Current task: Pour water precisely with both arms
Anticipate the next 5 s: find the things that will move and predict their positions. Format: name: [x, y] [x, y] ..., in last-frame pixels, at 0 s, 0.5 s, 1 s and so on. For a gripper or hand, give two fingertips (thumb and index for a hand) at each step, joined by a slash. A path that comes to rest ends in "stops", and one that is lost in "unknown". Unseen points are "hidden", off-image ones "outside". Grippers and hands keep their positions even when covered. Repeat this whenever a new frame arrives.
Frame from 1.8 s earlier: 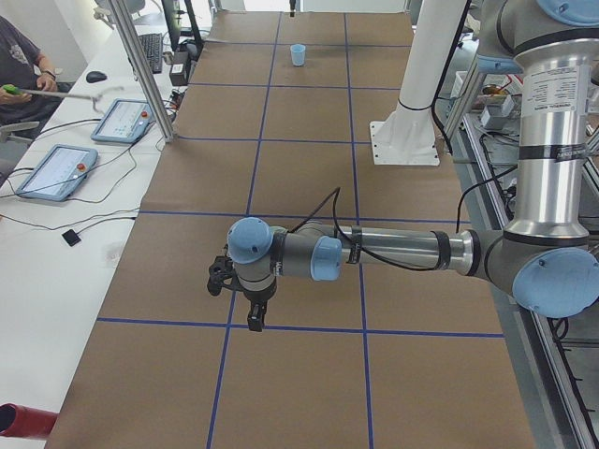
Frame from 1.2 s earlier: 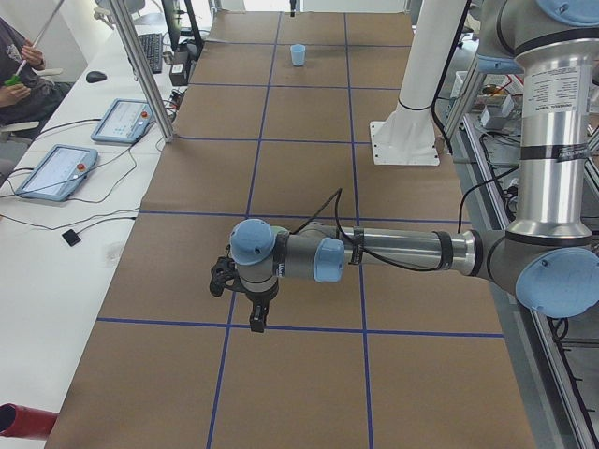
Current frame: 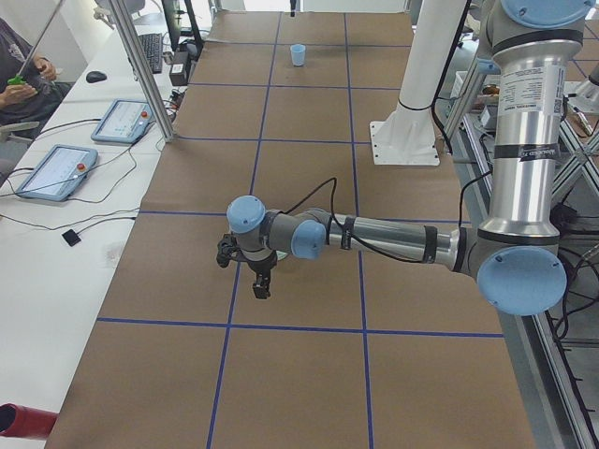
pale green bowl: [275, 248] [275, 248] [275, 248] [275, 248] [275, 248] hidden hidden [285, 131] stops
reacher stick with green handle: [39, 39] [76, 124] [83, 136] [86, 139] stops
hand on the left: [25, 85]/[36, 90] [28, 107]/[37, 115] [34, 110]/[42, 117] [40, 110]/[48, 116] [54, 103]/[63, 107] [80, 85]/[90, 85] [93, 76]/[105, 74] stops
robot's left gripper: [266, 294]/[273, 266] [269, 277]/[275, 252] [267, 272]/[271, 247] [268, 271]/[272, 248] [272, 258]/[272, 254] [274, 215]/[274, 214] [284, 157]/[284, 157] [286, 140]/[286, 139] stops

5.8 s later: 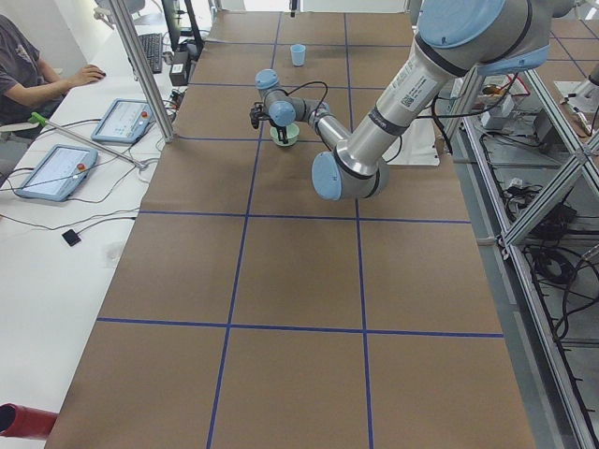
hand on the left: [94, 76]/[106, 74] [94, 76]/[106, 74] [94, 76]/[107, 75] [95, 76]/[107, 75] [95, 76]/[107, 75] [87, 81]/[98, 81] [63, 100]/[71, 103] [48, 111]/[54, 116] stops
robot's left gripper: [286, 143]/[286, 142] [286, 144]/[286, 141] [284, 140]/[284, 133] [283, 152]/[283, 138] [284, 158]/[284, 144] stops
robot's right gripper: [294, 18]/[292, 12] [294, 18]/[292, 12] [294, 19]/[292, 12] [296, 32]/[291, 25] [307, 40]/[299, 34] [310, 46]/[301, 40] [311, 53]/[301, 47] [308, 57]/[299, 51] stops

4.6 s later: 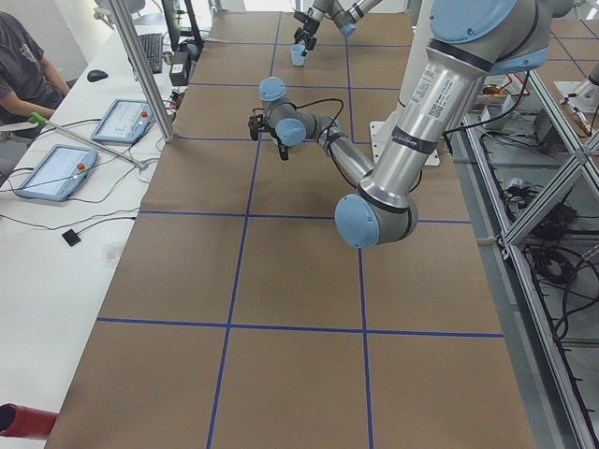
light blue cup: [298, 55] [298, 55] [298, 55] [295, 57] [290, 60] [284, 64] [283, 72] [285, 84] [287, 97] [288, 105] [286, 107]
robot's left gripper: [286, 159]/[285, 144] [286, 159]/[285, 144] [286, 159]/[285, 144] [286, 159]/[285, 144] [286, 158]/[285, 143] [286, 160]/[285, 146] [286, 164]/[285, 150] [284, 168]/[283, 154] [283, 169]/[282, 155] [283, 170]/[282, 155] [283, 177]/[282, 163]
robot's right gripper: [304, 57]/[295, 50] [303, 58]/[294, 51] [302, 59]/[293, 52] [301, 59]/[294, 53] [298, 60]/[292, 56] [288, 65]/[283, 61] [284, 77]/[279, 72] [292, 101]/[285, 93] [296, 111]/[288, 103] [294, 115]/[285, 107] [294, 115]/[284, 106]

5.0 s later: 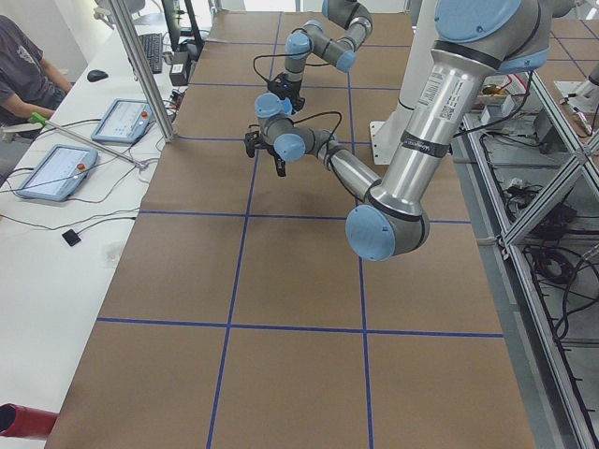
light blue cup: [286, 107] [285, 108] [283, 109] [282, 109] [281, 109] [281, 109] [281, 107] [280, 105] [280, 103] [284, 83] [288, 63]
robot's left gripper: [283, 176]/[282, 162] [282, 191]/[283, 176] [283, 195]/[283, 180] [284, 200]/[284, 184] [285, 202]/[285, 187] [286, 204]/[286, 188] [286, 206]/[286, 190] [286, 207]/[286, 191] [286, 202]/[286, 187] [285, 190]/[286, 175] [286, 181]/[286, 165]
robot's right gripper: [294, 115]/[284, 106] [293, 118]/[281, 110] [292, 113]/[279, 107] [292, 112]/[278, 108] [291, 111]/[277, 107] [290, 108]/[276, 106] [289, 105]/[275, 103] [289, 103]/[275, 101] [287, 107]/[274, 101] [290, 94]/[280, 85] [292, 73]/[286, 64]

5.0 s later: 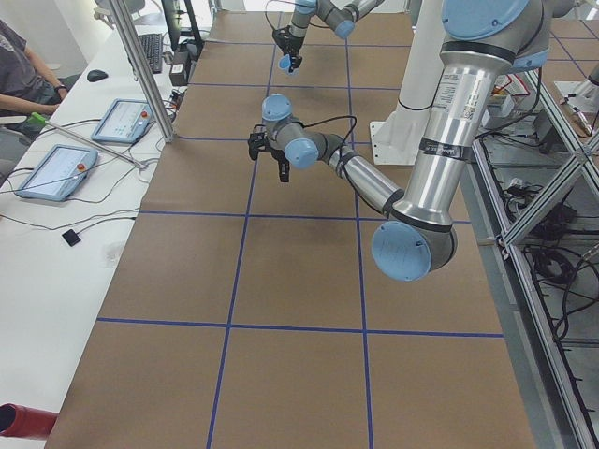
light blue cup: [287, 64] [292, 56] [296, 50] [293, 52] [289, 53] [287, 54] [288, 55] stops
robot's right gripper: [292, 74]/[286, 64] [299, 61]/[296, 53] [297, 54]/[297, 46] [292, 52]/[294, 46] [287, 57]/[290, 51] [285, 57]/[289, 51] [286, 59]/[290, 53] [287, 60]/[291, 54] [288, 60]/[292, 51] [289, 58]/[293, 50] [288, 51]/[292, 43]

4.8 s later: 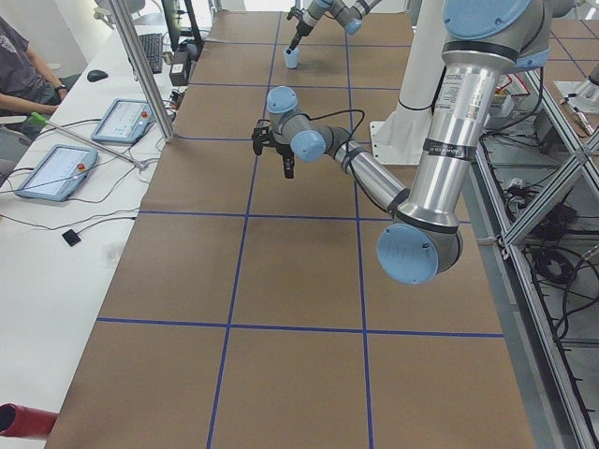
pale green bowl: hidden hidden [285, 136] [285, 136] [284, 136] [283, 138] [282, 139] [283, 175] [284, 213] [285, 251] [286, 258]
robot's left gripper: [290, 177]/[290, 161] [289, 172]/[288, 156] [286, 153]/[285, 139] [285, 146]/[284, 133] [287, 147]/[286, 137] [287, 144]/[287, 142] [283, 147]/[283, 146] [284, 194]/[284, 194] [280, 243]/[280, 243] [285, 266]/[285, 266] [285, 276]/[285, 262]
robot's right gripper: [289, 54]/[293, 46] [288, 43]/[291, 35] [291, 29]/[291, 21] [297, 16]/[295, 8] [302, 14]/[298, 7] stops

